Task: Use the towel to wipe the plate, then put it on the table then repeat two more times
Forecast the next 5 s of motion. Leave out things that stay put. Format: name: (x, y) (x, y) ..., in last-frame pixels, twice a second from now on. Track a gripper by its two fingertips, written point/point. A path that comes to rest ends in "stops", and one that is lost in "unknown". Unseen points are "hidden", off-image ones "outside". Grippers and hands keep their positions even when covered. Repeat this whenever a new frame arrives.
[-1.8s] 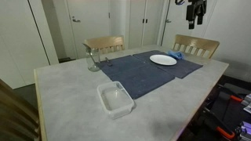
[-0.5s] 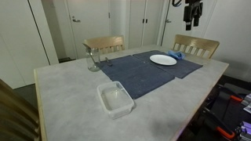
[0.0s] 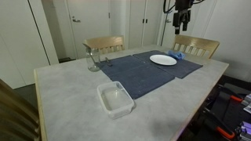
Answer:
gripper: (184, 30)/(178, 33) (178, 30)/(170, 34) (177, 30)/(169, 33) (177, 31)/(168, 35) (175, 36)/(166, 40) (172, 39)/(163, 43) (177, 42)/(168, 45) (183, 45)/(174, 47) (185, 49)/(175, 49) (182, 50)/(173, 49) (181, 50)/(172, 49)

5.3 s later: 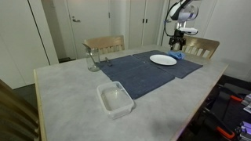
blue towel: (176, 55) (176, 55) (176, 55) (176, 55) (176, 56) (175, 56) (174, 56) (173, 55) (171, 53) (169, 52) (168, 51)
gripper: (181, 50)/(173, 50) (184, 51)/(176, 52) (185, 54)/(178, 55) (185, 56)/(177, 56) (183, 57)/(175, 56) (180, 58)/(175, 57) (177, 57)/(176, 57) (175, 56)/(174, 56) (173, 52)/(172, 52) (171, 49)/(170, 49) (170, 49)/(169, 49)

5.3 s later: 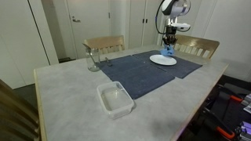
blue towel: (167, 51) (169, 54) (170, 57) (172, 59) (172, 60) (169, 60) (166, 60) (163, 59) (161, 58) (161, 57) (163, 56)
gripper: (170, 50)/(169, 50) (171, 54)/(170, 54) (174, 58)/(173, 58) (175, 58)/(174, 58) (175, 63)/(174, 63) (172, 62)/(171, 62) (167, 62)/(167, 62) (162, 61)/(161, 61) (162, 61)/(161, 61) (164, 60)/(163, 59) (165, 57)/(165, 57)

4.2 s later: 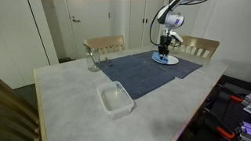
blue towel: (160, 58) (162, 57) (164, 56) (170, 58) (169, 59) (166, 59) (163, 59) (165, 59) (167, 57) (169, 57) (169, 59)
dark blue placemat: (169, 63) (169, 62) (170, 62) (172, 63) stops
gripper: (163, 61)/(162, 60) (164, 58)/(163, 58) (167, 57)/(166, 57) (174, 58)/(173, 59) (173, 60)/(172, 60) (169, 61)/(168, 61) (166, 62)/(166, 62) (168, 61)/(167, 61) (170, 58)/(169, 58) (173, 58)/(172, 58) (173, 60)/(172, 60)

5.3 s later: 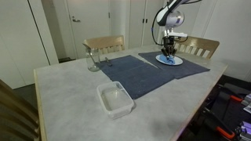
blue towel: (167, 60) (164, 59) (165, 59) (168, 59) (169, 58) (168, 57) (165, 55) (159, 55) (154, 55) (151, 56) (151, 56)
gripper: (171, 61)/(170, 61) (167, 62)/(166, 62) (169, 62)/(168, 62) (172, 59)/(171, 60) (173, 59)/(172, 59) (172, 57)/(171, 57) (169, 55)/(167, 55) (162, 55)/(161, 55) (157, 55)/(156, 55) (153, 57)/(152, 56) (155, 56)/(150, 54)

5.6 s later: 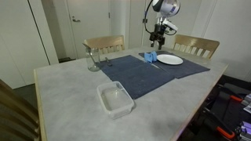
blue towel: (151, 57) (151, 57) (150, 57) (150, 58) (150, 57) (150, 57) (153, 55) (159, 50) (167, 48) (172, 52) (175, 55)
gripper: (160, 50)/(153, 47) (159, 52)/(155, 50) (155, 56)/(152, 55) (152, 58)/(149, 58) (151, 58)/(150, 58) (152, 58)/(151, 58) (154, 55)/(153, 55) (159, 50)/(158, 50) (171, 47)/(170, 47) (178, 50)/(176, 50) (174, 58)/(173, 58)

